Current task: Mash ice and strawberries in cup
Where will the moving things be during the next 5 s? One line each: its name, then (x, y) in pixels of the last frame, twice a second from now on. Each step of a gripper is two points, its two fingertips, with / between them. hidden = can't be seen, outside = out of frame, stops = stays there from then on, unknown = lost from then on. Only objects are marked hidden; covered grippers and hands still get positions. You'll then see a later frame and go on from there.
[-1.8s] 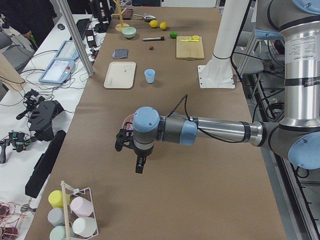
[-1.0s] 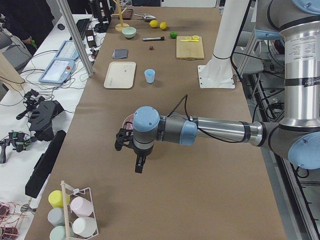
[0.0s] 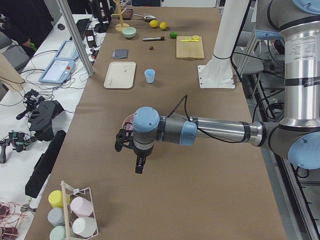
robot's left gripper: (140, 170)/(144, 152) (140, 171)/(144, 153) (140, 171)/(144, 153) (140, 171)/(144, 153) (139, 169)/(143, 151) (136, 168)/(141, 150) (132, 166)/(137, 148) (129, 165)/(135, 147) (127, 163)/(133, 146) (127, 159)/(133, 142) (127, 142)/(131, 127)

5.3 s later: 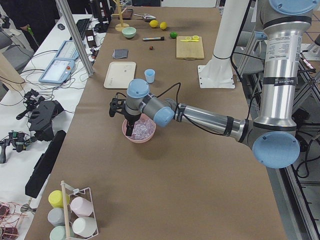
clear ice cube: (141, 130) (141, 130) (141, 130) (141, 130) (141, 130) (141, 130) (141, 130) (141, 130) (141, 128) (133, 119) (127, 109)
robot's left gripper: (129, 132)/(132, 118) (133, 125)/(136, 112) (136, 125)/(139, 113) (138, 128)/(141, 116) (141, 129)/(143, 118) (141, 131)/(144, 120) (141, 132)/(144, 123) (142, 132)/(144, 125) (142, 128)/(143, 125) (133, 126)/(134, 123) (125, 108)/(125, 104)

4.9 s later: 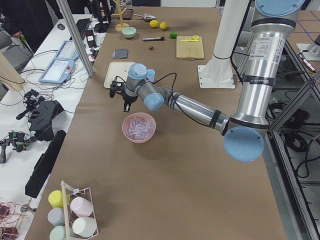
clear ice cube: (126, 112) (135, 96) (143, 81) (150, 70) hidden hidden hidden hidden hidden hidden hidden
robot's left gripper: (125, 112)/(126, 109) (132, 84)/(132, 81) (145, 72)/(145, 69) (148, 70)/(148, 67) (149, 70)/(149, 67) (148, 71)/(148, 68) (148, 73)/(148, 67) (145, 73)/(146, 63) (135, 79)/(137, 69) (125, 100)/(128, 90) (125, 114)/(128, 104)

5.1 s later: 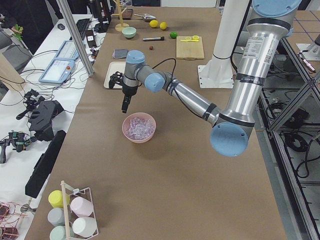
robot's left gripper: (125, 115)/(128, 105) (127, 122)/(128, 111) (133, 122)/(133, 112) (135, 125)/(135, 115) (136, 127)/(136, 117) (137, 129)/(137, 121) (137, 130)/(138, 122) (137, 129)/(138, 122) (139, 128)/(139, 123) stops

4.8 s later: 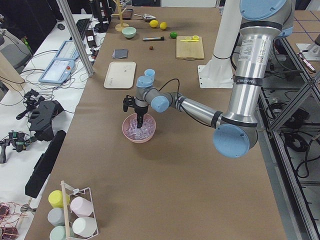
clear ice cube: (139, 128) (136, 126) (134, 116) (136, 89) (139, 74) (145, 74) (150, 73) hidden hidden hidden hidden
robot's left gripper: (139, 128)/(139, 124) (138, 127)/(138, 124) (128, 121)/(129, 118) (127, 90)/(127, 87) (142, 71)/(142, 68) (148, 72)/(148, 69) (149, 73)/(149, 70) (149, 73)/(149, 70) (148, 73)/(149, 64) (141, 75)/(142, 66) (132, 96)/(136, 87)

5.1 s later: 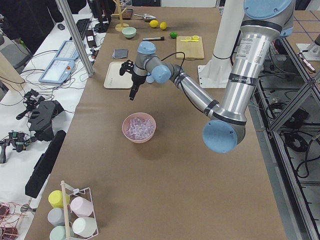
robot's left gripper: (132, 99)/(136, 90) (134, 119)/(138, 108) (136, 125)/(139, 114) (136, 125)/(142, 116) (139, 127)/(149, 118) (143, 131)/(153, 122) (139, 137)/(150, 128) (138, 138)/(148, 129) (139, 138)/(147, 130) stops

